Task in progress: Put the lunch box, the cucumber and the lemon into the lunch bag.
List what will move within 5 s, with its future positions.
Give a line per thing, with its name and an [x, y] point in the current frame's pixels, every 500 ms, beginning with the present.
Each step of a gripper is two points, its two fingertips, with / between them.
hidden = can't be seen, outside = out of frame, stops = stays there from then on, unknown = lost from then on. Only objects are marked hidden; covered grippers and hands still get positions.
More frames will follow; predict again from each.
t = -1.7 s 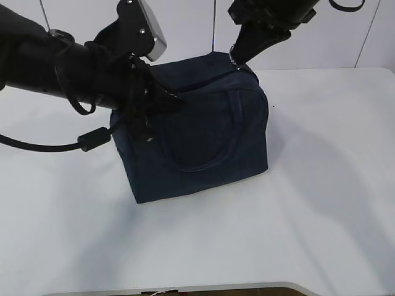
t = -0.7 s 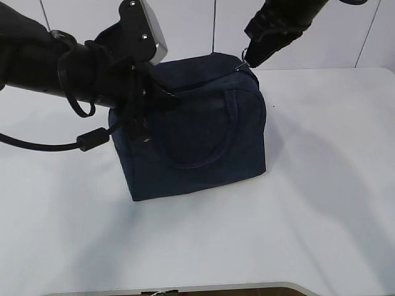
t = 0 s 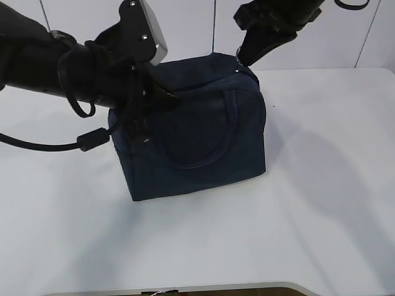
navy lunch bag: [189, 126] [189, 126] [189, 126] [189, 126] [189, 125] [188, 122] [181, 114] [169, 110] [153, 110] [144, 108] [141, 107]
robot's left gripper: [186, 104]/[186, 105] [185, 104]/[186, 105] [185, 104]/[186, 104] [185, 103]/[185, 104] [185, 103]/[185, 104] [183, 99]/[183, 100] [170, 83]/[171, 84] [156, 73]/[157, 74] [139, 75]/[140, 76] [131, 70]/[132, 70] [129, 68]/[130, 69]
robot's right gripper: [242, 62]/[242, 62] [239, 62]/[239, 62] [249, 63]/[249, 63] [230, 59]/[231, 59] [254, 51]/[254, 51] [266, 56]/[266, 56] [268, 67]/[269, 67] [259, 88]/[259, 88] [243, 107]/[244, 107] [233, 121]/[233, 121] [224, 123]/[224, 124]

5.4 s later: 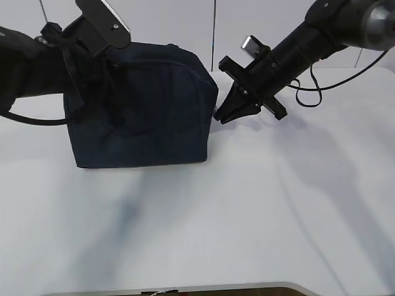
robot's left gripper: [128, 68]/[129, 68] [131, 70]/[131, 70] [137, 72]/[140, 75] [128, 35]/[150, 64] outside/[162, 32] [139, 49]/[145, 94] [45, 39]/[50, 85] outside outside stops
robot's right gripper: [218, 118]/[221, 121] [223, 111]/[233, 115] [249, 121]/[258, 118] [248, 103]/[255, 98] [267, 59]/[275, 52] outside outside outside stops

